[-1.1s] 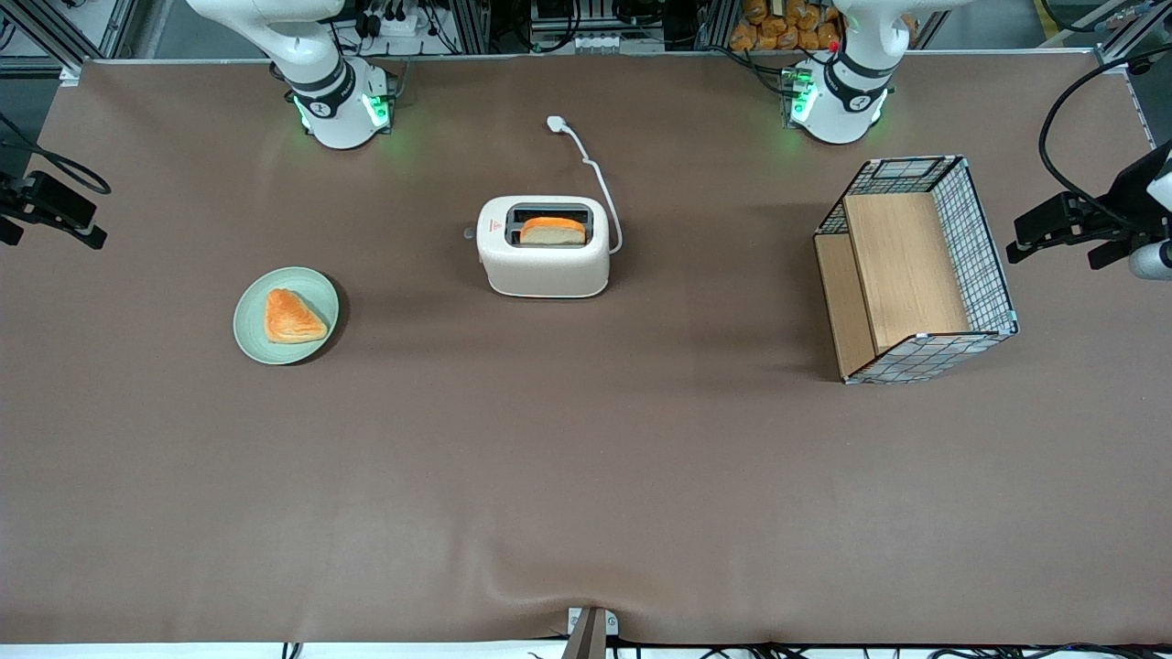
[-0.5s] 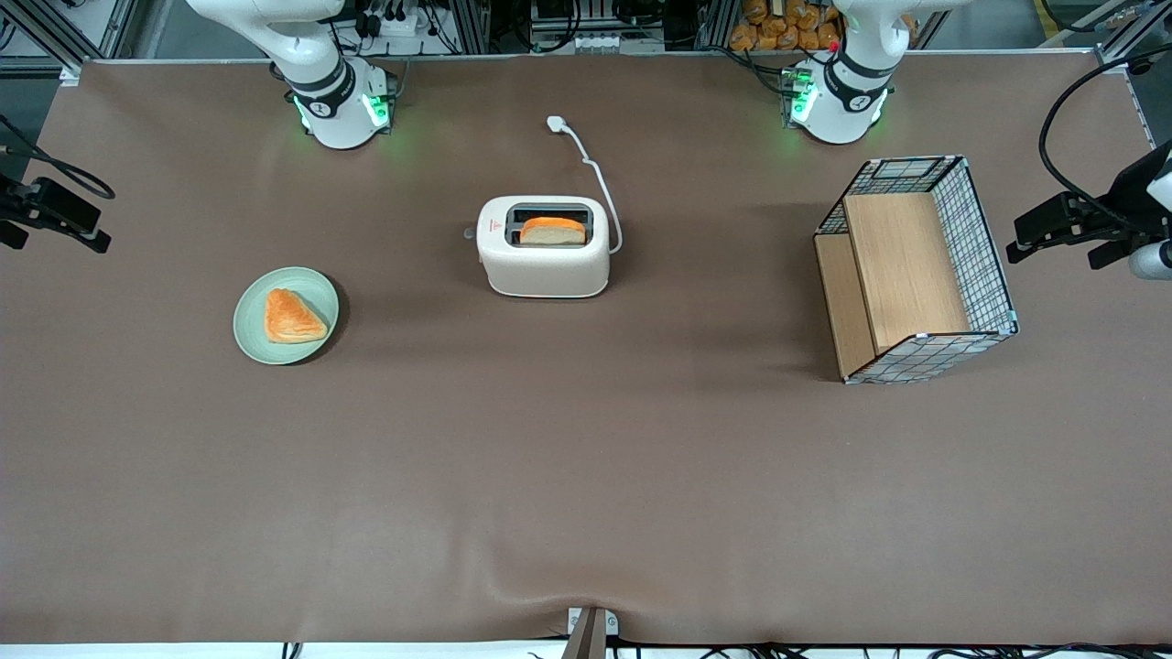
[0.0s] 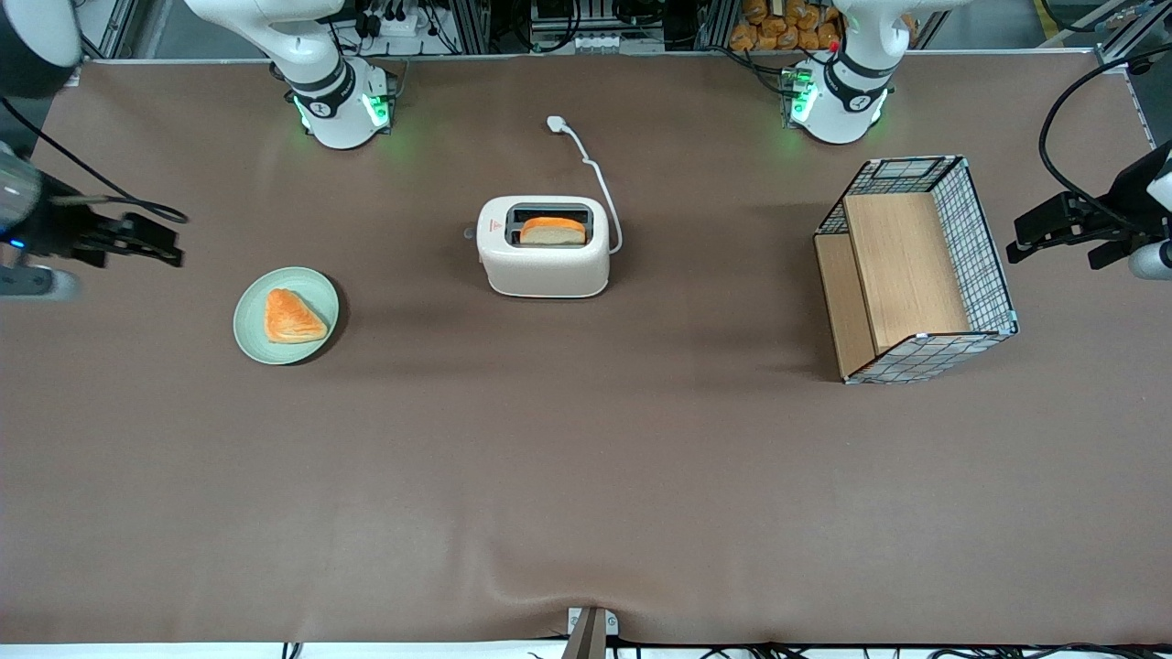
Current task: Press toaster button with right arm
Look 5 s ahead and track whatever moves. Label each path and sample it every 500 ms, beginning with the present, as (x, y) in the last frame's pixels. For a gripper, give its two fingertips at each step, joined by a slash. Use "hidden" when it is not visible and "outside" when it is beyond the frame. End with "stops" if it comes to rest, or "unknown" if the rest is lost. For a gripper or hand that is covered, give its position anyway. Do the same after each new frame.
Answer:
gripper: (107, 260)/(176, 260) (239, 255)/(270, 253) (328, 246)/(329, 246) (398, 237)/(398, 237) (439, 230)/(440, 230) (453, 230)/(454, 230) (466, 235)/(466, 235) (467, 239)/(468, 239) (470, 245)/(471, 245) stops

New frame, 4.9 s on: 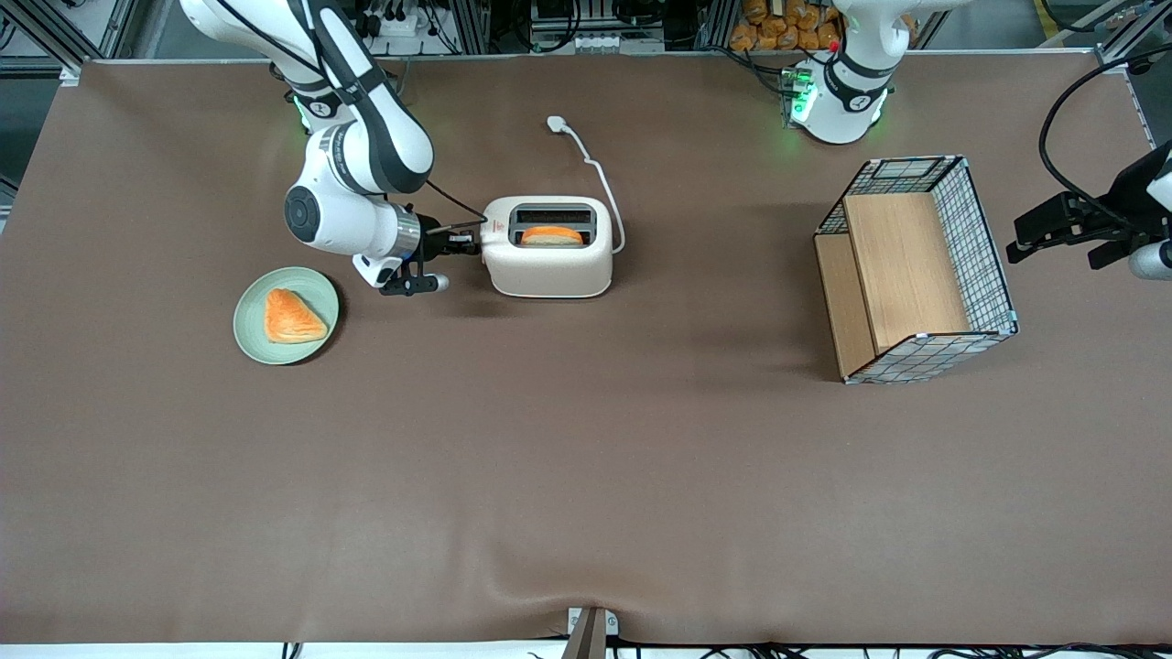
gripper: (475, 249)/(475, 249) (475, 249)/(475, 249) (474, 247)/(475, 247) (449, 254)/(449, 254) (363, 276)/(389, 269) (202, 291)/(265, 277) (107, 281)/(182, 272) (67, 202)/(144, 196) (62, 236)/(138, 232) (58, 240)/(135, 236) (59, 250)/(136, 246)

